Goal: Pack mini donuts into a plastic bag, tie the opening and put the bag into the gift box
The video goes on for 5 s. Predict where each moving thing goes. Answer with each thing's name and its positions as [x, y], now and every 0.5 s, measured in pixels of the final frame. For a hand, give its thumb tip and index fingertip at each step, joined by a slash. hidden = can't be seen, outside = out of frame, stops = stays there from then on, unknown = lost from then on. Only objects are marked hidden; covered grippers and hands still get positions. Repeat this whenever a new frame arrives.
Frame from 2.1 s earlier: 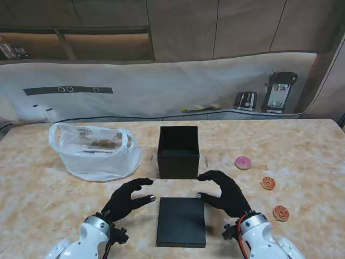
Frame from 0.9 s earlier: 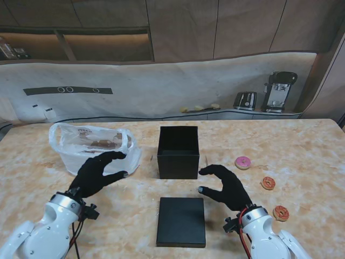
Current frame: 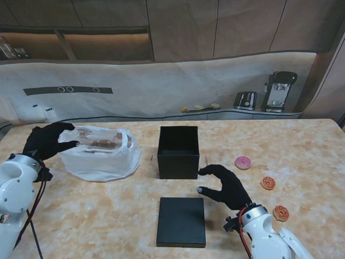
white plastic bag: [96, 152] [96, 152] [96, 152] [96, 152] [98, 152] [98, 151] [96, 146] [91, 145] [86, 143] [116, 150] [154, 159]
left hand: [79, 144]/[74, 127] [68, 140]/[60, 123] [67, 138]/[54, 121] [66, 136]/[50, 121] [69, 140]/[57, 127] [62, 134]/[62, 127] [58, 123]/[58, 114] [61, 110]/[64, 102] [65, 97]/[70, 90] [93, 99]/[99, 92] [130, 106]/[136, 100]
right hand: [198, 190]/[199, 173] [198, 189]/[199, 173] [198, 189]/[200, 173] [199, 189]/[201, 173] [200, 189]/[201, 173] [200, 188]/[201, 174] [200, 189]/[200, 174] [205, 189]/[205, 173] [211, 190]/[210, 173] [213, 189]/[213, 171] [219, 186]/[219, 168]

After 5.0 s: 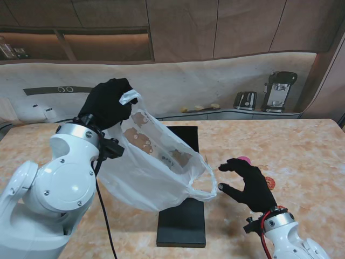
white plastic bag: [154, 159] [172, 164] [189, 166] [192, 165] [180, 172] [172, 176] [170, 178] [169, 183] stops
left hand: [130, 106]/[136, 100] [154, 109]/[158, 104] [171, 110]/[175, 104] [168, 111]/[171, 105] [152, 134]/[152, 127] [148, 146]/[143, 139] [142, 156]/[138, 149] [139, 163]/[133, 157] [137, 164]/[131, 158] [135, 166]/[129, 159] [134, 167]/[129, 160]
right hand: [219, 186]/[219, 168] [231, 184]/[232, 166] [241, 181]/[244, 163] [247, 177]/[250, 159] [240, 174]/[243, 156] [235, 173]/[238, 155] [232, 173]/[234, 156] [233, 171]/[235, 155] [234, 168]/[237, 153] [235, 167]/[238, 153] [236, 168]/[239, 155]

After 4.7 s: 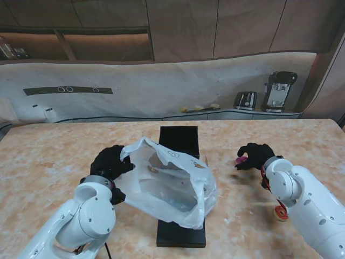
pink frosted mini donut: [243, 162] [243, 162] [243, 162] [243, 159] [245, 153] [233, 147] [212, 143] [190, 142] [174, 156] [166, 173] [166, 177]
right hand: [236, 167]/[239, 154] [236, 168]/[239, 155] [238, 170]/[239, 155] [240, 166]/[238, 155] [243, 158]/[240, 149] [231, 153]/[228, 143] [209, 149]/[205, 138] [187, 149]/[181, 138] [171, 164]/[164, 153] [164, 181]/[156, 170] [165, 185]/[156, 175]

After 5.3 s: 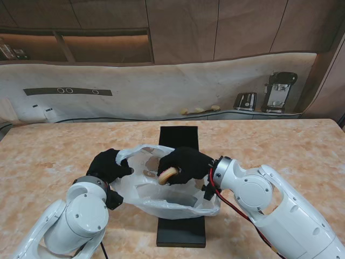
pink frosted mini donut: [168, 175] [167, 193] [159, 193] stops
right hand: [168, 183]/[158, 174] [166, 183]/[155, 173] [169, 171]/[158, 159] [190, 157]/[181, 143] [237, 160]/[233, 145] [264, 166]/[263, 153] [270, 179]/[268, 155] [265, 187]/[266, 162] [260, 193]/[264, 172] [260, 192]/[262, 174] [264, 190]/[263, 173]

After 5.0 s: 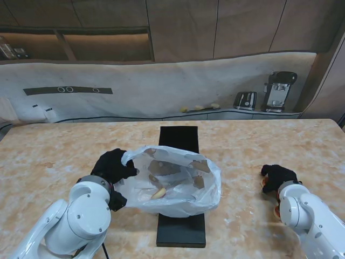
orange frosted mini donut: [268, 183] [266, 183] [264, 182] [249, 162] [216, 156] [189, 164] [177, 171] [174, 176] [188, 194] stops
right hand: [264, 190]/[263, 173] [263, 189]/[262, 175] [261, 189]/[259, 177] [245, 170]/[243, 156] [213, 165]/[210, 150] [186, 173]/[181, 158] [177, 180]/[169, 166] [176, 185]/[165, 171] [175, 178]/[166, 158] [202, 164]/[196, 141] [242, 187]/[237, 166]

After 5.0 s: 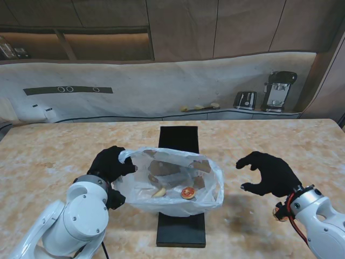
orange frosted mini donut: [281, 213] [281, 213] [281, 213] [281, 213] [281, 213] [280, 212] [280, 212] [275, 204] [244, 179] [216, 173] [188, 173]
right hand: [242, 187]/[237, 166] [267, 200]/[263, 180] [276, 212]/[272, 191] [278, 221]/[276, 196] [277, 224]/[275, 198] [278, 221]/[275, 199] [279, 219]/[275, 204] [273, 211]/[269, 198] [241, 186]/[236, 173] [213, 181]/[207, 167] [186, 181]/[179, 167]

